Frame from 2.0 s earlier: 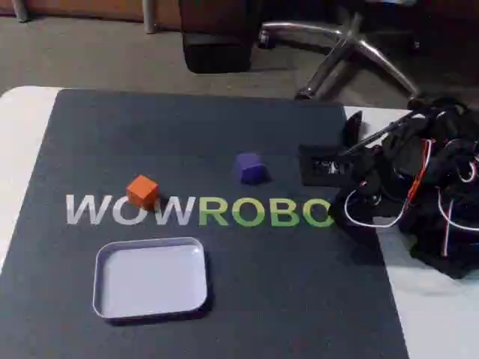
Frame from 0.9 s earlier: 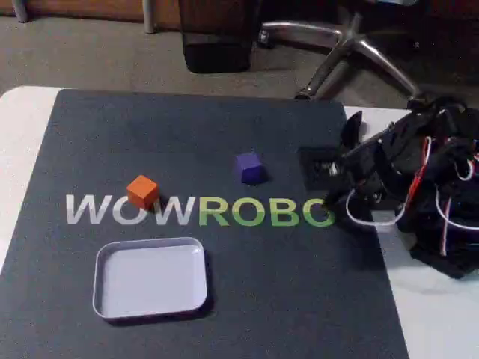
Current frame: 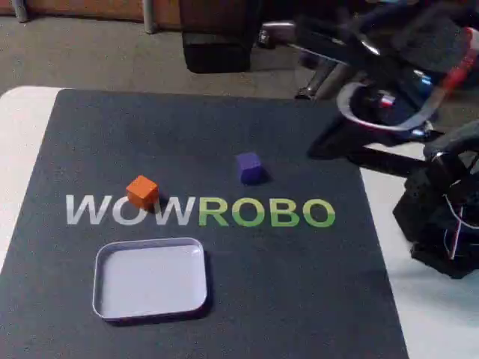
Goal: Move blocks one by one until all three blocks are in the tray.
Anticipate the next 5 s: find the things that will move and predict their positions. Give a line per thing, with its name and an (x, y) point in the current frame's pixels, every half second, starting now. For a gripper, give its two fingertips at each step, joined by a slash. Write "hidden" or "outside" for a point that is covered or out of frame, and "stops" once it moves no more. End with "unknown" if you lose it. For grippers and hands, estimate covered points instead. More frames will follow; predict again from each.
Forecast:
orange cube: (142, 192) (142, 192) (142, 192) (142, 192) (142, 192) (142, 193) (142, 201) (142, 213) (146, 227) (164, 246) (155, 259)
gripper: (310, 158)/(310, 158) (214, 166)/(213, 167) (170, 150)/(167, 153) (162, 165)/(157, 173) (141, 175)/(129, 190) (146, 169)/(132, 185) (145, 183)/(131, 201) (138, 190)/(129, 203) (153, 224)/(153, 242) (158, 235)/(163, 255) (158, 222)/(165, 274)

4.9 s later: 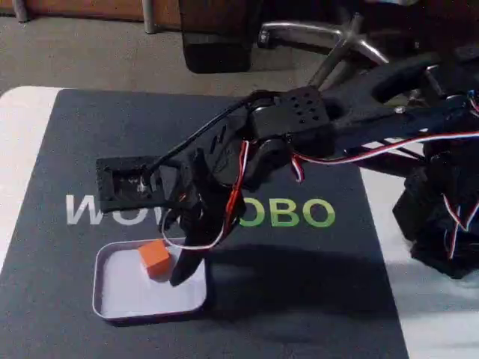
purple cube: (249, 168) (249, 168) (249, 168) (249, 168) (249, 168) (247, 165) (245, 163) (227, 171) (209, 193) (197, 235) (187, 264)
gripper: (159, 232)/(169, 285) (210, 150)/(211, 190) (247, 117)/(255, 153) (246, 125)/(256, 158) (252, 147)/(265, 179) (239, 149)/(249, 182) (237, 154)/(243, 176) (230, 161)/(234, 177) (201, 193)/(204, 211) (176, 232)/(181, 252) (180, 261)/(189, 281)

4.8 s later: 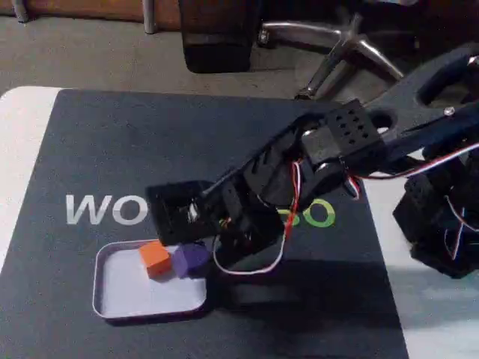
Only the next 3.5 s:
purple cube: (190, 261) (181, 269) (173, 276) (164, 283) stops
gripper: (180, 253)/(188, 273) (178, 262)/(195, 302) (190, 216)/(200, 251) (285, 184)/(285, 184) (345, 214)/(345, 214) (352, 255)/(352, 255) (359, 278)/(359, 278) (357, 276)/(357, 276)

